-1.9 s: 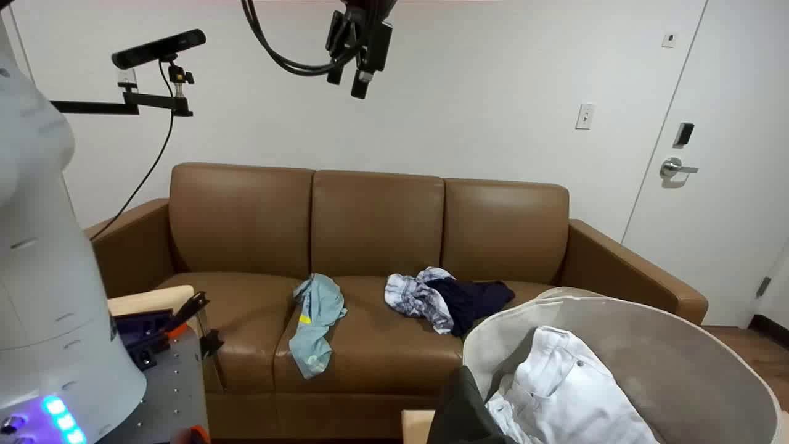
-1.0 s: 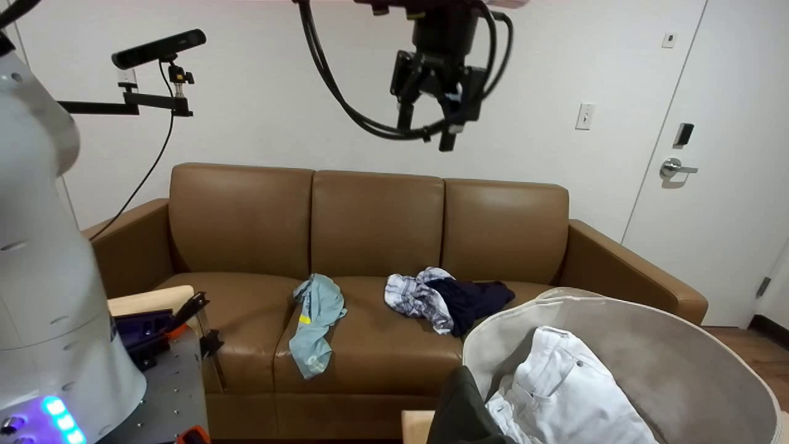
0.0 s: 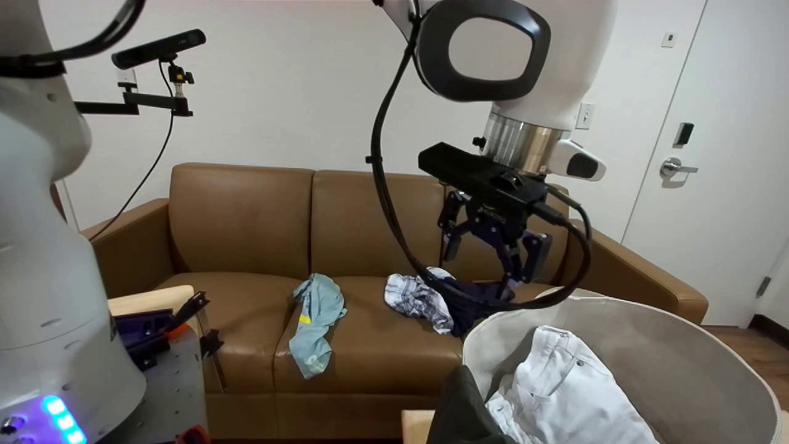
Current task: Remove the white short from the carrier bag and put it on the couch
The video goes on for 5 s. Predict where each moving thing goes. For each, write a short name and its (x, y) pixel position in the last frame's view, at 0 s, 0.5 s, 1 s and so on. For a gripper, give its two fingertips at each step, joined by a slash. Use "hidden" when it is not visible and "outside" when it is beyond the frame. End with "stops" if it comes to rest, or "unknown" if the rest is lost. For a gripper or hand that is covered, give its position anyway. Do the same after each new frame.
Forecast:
white shorts: (567, 397) (567, 397) (567, 397) (567, 397) (567, 397) (567, 397) (567, 398) (566, 399) (565, 401) (562, 405) (557, 419)
gripper: (498, 297)/(451, 262) (522, 326)/(469, 295) (568, 368)/(508, 344) (648, 352)/(577, 329) (681, 391)/(607, 357) (683, 390)/(610, 356) (622, 404)/(566, 365) (589, 389)/(541, 357) (613, 394)/(560, 363) (599, 384)/(548, 360) (576, 430)/(527, 408)

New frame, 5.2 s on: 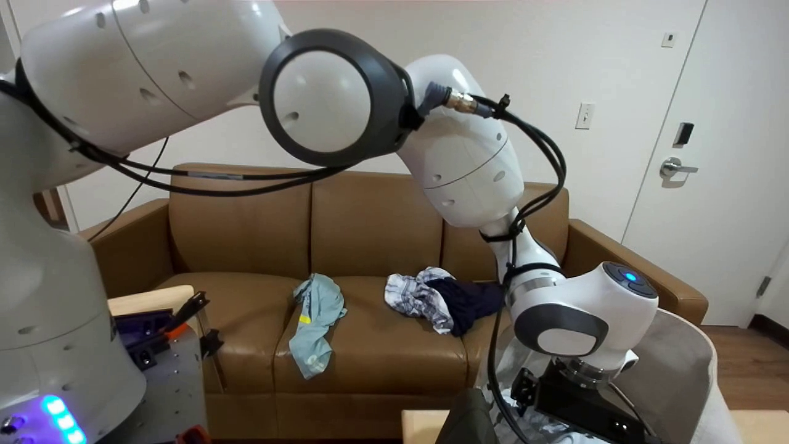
white shorts: (555, 424) (552, 424) (565, 414) (579, 401) (586, 390) (581, 388) (590, 368) (609, 345) (635, 296) (635, 217) (604, 195)
gripper: (567, 436)/(521, 416) (550, 423)/(528, 412) (549, 402)/(542, 398) (605, 345)/(597, 343) (624, 305)/(617, 305) (588, 354)/(581, 351) (601, 272)/(594, 270) (605, 284)/(598, 282) (640, 186)/(631, 186) (611, 89)/(604, 91) (602, 93)/(595, 96)

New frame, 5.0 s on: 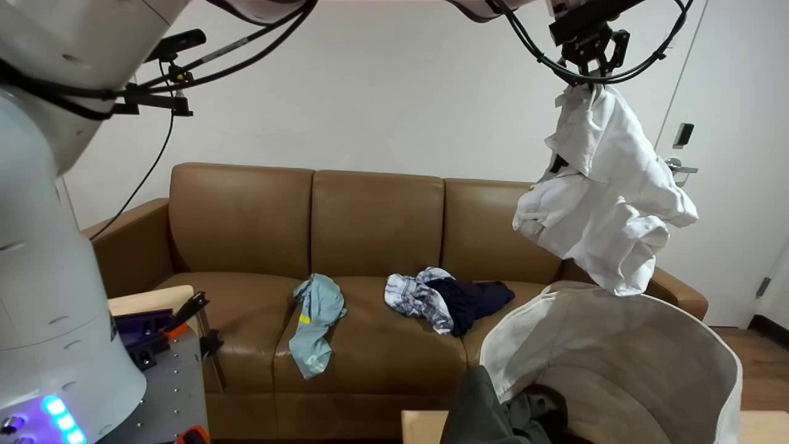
white shorts: (604, 195) (558, 194) (473, 178) (501, 194) (459, 219) (411, 245) (399, 250) (382, 267) (371, 279) (364, 289) (362, 291)
gripper: (602, 93)/(595, 96) (553, 110)/(548, 112) (502, 112)/(498, 115) (500, 117)/(497, 119) (446, 155)/(443, 156) (411, 187)/(408, 187) (404, 195)/(401, 195) (376, 219)/(373, 219) (352, 256)/(348, 255) (358, 255)/(343, 250) (383, 214)/(358, 206)

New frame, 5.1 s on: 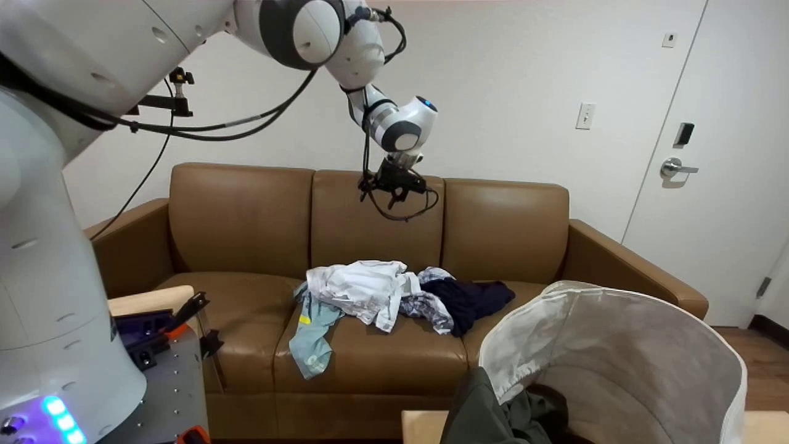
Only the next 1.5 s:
gripper: (388, 208)/(363, 200) (419, 172)/(389, 166) (404, 188)/(376, 178) (379, 205)/(352, 195)

